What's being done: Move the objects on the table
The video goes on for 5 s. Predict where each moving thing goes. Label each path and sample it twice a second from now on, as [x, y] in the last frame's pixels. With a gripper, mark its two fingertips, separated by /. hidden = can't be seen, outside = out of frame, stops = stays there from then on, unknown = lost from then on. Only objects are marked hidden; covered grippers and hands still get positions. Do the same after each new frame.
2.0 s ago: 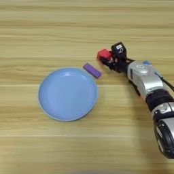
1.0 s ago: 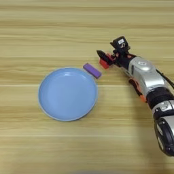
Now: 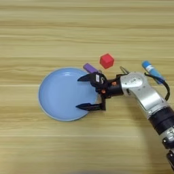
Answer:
round blue plate: [68, 94] [70, 98] [72, 103] [73, 115] [76, 122] [76, 124] stops
black robot gripper: [76, 107]/[77, 80] [77, 114]/[75, 88] [79, 123]/[74, 95] [84, 134]/[76, 105] [89, 143]/[78, 113] [80, 129]/[73, 100] [86, 90]/[90, 66] [94, 62]/[106, 45] [96, 58]/[112, 47] [98, 58]/[115, 49] [98, 64]/[112, 55]

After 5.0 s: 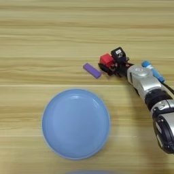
red cube: [107, 61] [107, 59] [106, 52] [101, 58] [94, 68] [88, 78] [87, 81] stops
black robot gripper: [98, 64]/[112, 55] [101, 57]/[110, 51] [99, 49]/[109, 44] [94, 57]/[103, 50] [88, 68]/[95, 60] [82, 79]/[88, 70] [80, 81]/[86, 71] [80, 61]/[93, 46] [114, 50]/[130, 34] [140, 60]/[158, 48] [151, 70]/[168, 61]

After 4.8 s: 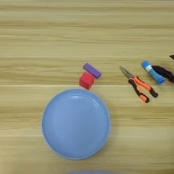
blue glue stick: [153, 72] [153, 72] [153, 72] [153, 72] [140, 72] [113, 74] [92, 88] [82, 99] [80, 106] [82, 103] [82, 102]
black robot gripper: [151, 66]/[169, 56] [151, 76]/[167, 67] [151, 79]/[161, 73] [151, 78]/[159, 73] [138, 77]/[145, 72] [113, 81]/[119, 74] [92, 94]/[97, 86] [83, 106]/[87, 96] [80, 113]/[82, 102] [76, 110]/[81, 94] [88, 94]/[96, 77]

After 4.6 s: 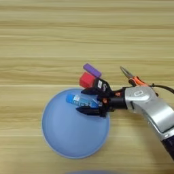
orange and black pliers: [139, 85] [139, 85] [139, 85] [139, 85] [139, 85] [138, 85] [136, 84] [129, 84] [123, 84] [120, 84] [120, 84]
black robot gripper: [76, 109]/[80, 92] [91, 90]/[100, 74] [106, 72]/[119, 55] [119, 71]/[136, 57] [129, 82]/[149, 71] [130, 88]/[147, 79] [128, 92]/[143, 84] [120, 92]/[135, 83] [112, 93]/[127, 82] [106, 85]/[122, 73] [96, 79]/[112, 64]

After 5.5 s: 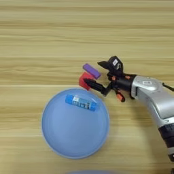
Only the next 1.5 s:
black robot gripper: [83, 79]/[97, 63] [82, 80]/[94, 67] [82, 81]/[91, 70] [81, 81]/[89, 73]

